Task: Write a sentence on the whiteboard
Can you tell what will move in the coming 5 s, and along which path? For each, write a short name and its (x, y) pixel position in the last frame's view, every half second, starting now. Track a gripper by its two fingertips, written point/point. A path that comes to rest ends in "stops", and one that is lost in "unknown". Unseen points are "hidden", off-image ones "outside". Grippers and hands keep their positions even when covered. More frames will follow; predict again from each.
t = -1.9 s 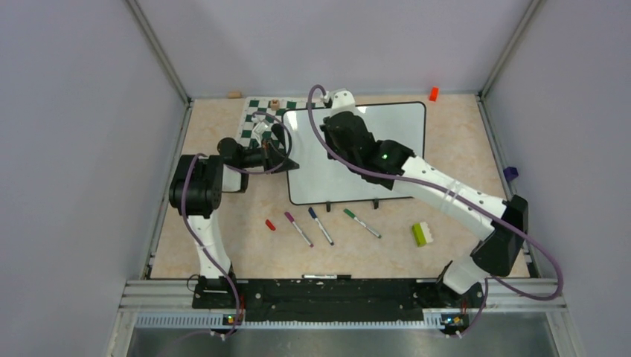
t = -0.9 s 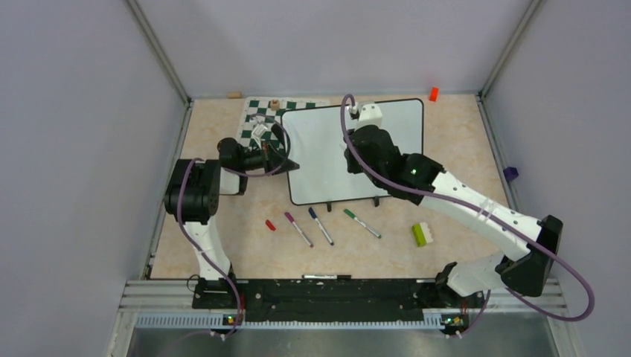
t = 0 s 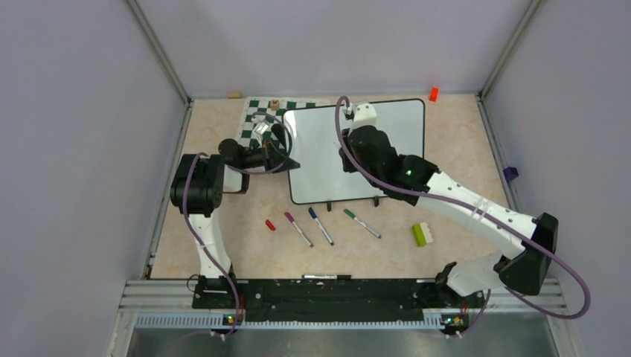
robot's right gripper: (342, 150)/(345, 149) (339, 151)/(342, 151) (316, 134)/(319, 133) (302, 128)/(304, 127) (298, 125)/(300, 124) (298, 131)/(300, 130) (301, 120)/(303, 119) (298, 121)/(300, 119) stops

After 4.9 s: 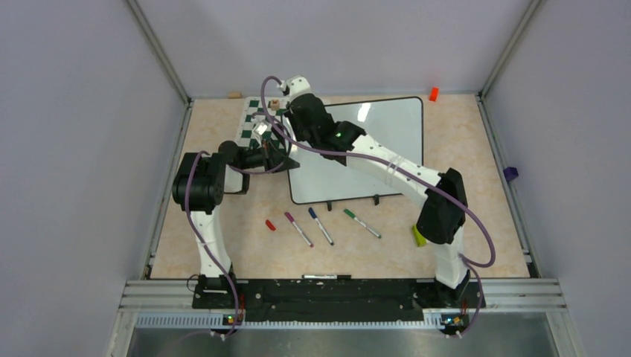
robot's right gripper: (297, 123)/(299, 122) (298, 133)/(300, 132) (299, 135)/(301, 134) (298, 121)/(300, 120) (297, 121)/(299, 120) (297, 119)/(299, 118) (304, 132)/(306, 131) (306, 135)/(308, 134) (307, 129)/(309, 128) (304, 119)/(306, 118) (308, 120)/(310, 119)

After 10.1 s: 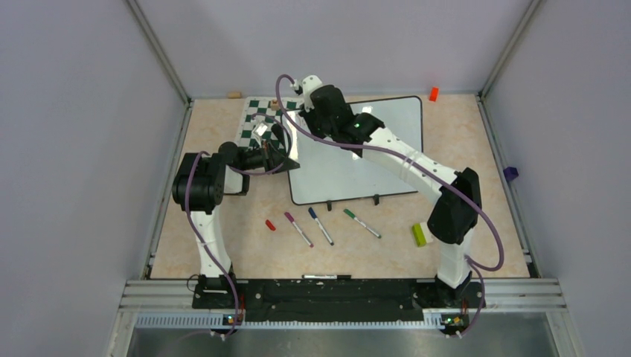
robot's right gripper: (311, 125)/(313, 124) (312, 128)/(314, 126) (315, 130)/(317, 129) (321, 131)/(323, 130) (325, 125)/(327, 124) (323, 119)/(325, 118) (323, 123)/(325, 122) (327, 129)/(329, 128) (327, 120)/(329, 119) (329, 123)/(331, 122) (331, 126)/(333, 125)

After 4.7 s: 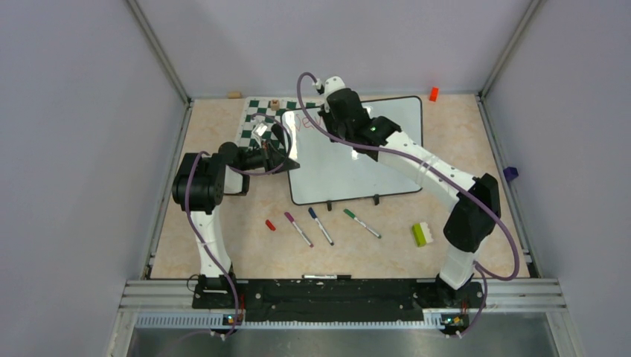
red marker: hidden hidden hidden hidden hidden hidden (364, 146) (364, 151) (350, 156) hidden hidden
robot's right gripper: (331, 127)/(333, 125) (331, 123)/(334, 122) (332, 118)/(334, 117) (343, 124)/(346, 123) (354, 134)/(356, 133) (357, 139)/(360, 138) (362, 143)/(364, 142) (362, 148)/(365, 147) (348, 153)/(350, 152) (320, 147)/(322, 146) (314, 143)/(316, 142)

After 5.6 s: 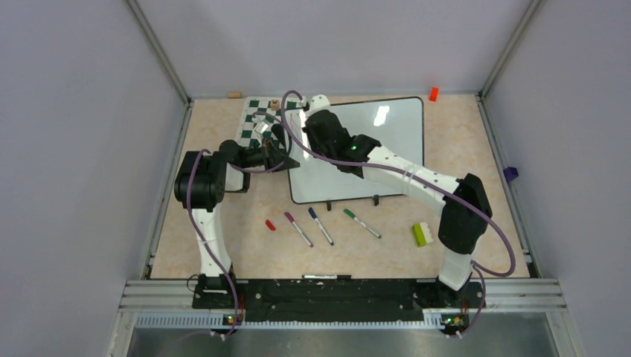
robot's right gripper: (314, 141)/(316, 140) (316, 150)/(319, 149) (317, 152)/(319, 151) (317, 150)/(319, 149) (316, 147)/(318, 146) (318, 147)/(320, 146) (320, 150)/(322, 149) (318, 154)/(321, 153) (318, 149)/(320, 148) (318, 145)/(320, 144) (322, 125)/(324, 124)

